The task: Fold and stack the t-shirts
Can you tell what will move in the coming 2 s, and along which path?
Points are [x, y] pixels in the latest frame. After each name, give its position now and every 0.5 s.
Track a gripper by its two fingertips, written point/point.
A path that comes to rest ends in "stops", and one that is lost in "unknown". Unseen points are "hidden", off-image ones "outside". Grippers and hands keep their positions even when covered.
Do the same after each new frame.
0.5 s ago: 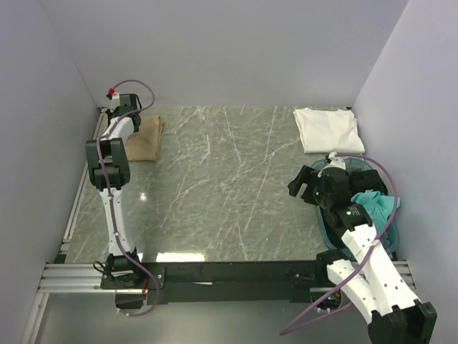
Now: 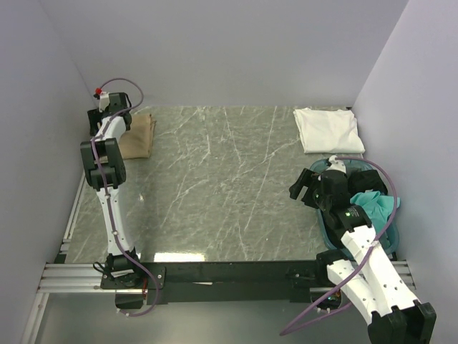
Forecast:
robot's left gripper: [92, 134]/[106, 131] [92, 109]/[113, 98] [144, 153]/[167, 140] [148, 190]/[167, 175] [142, 192]/[161, 176]

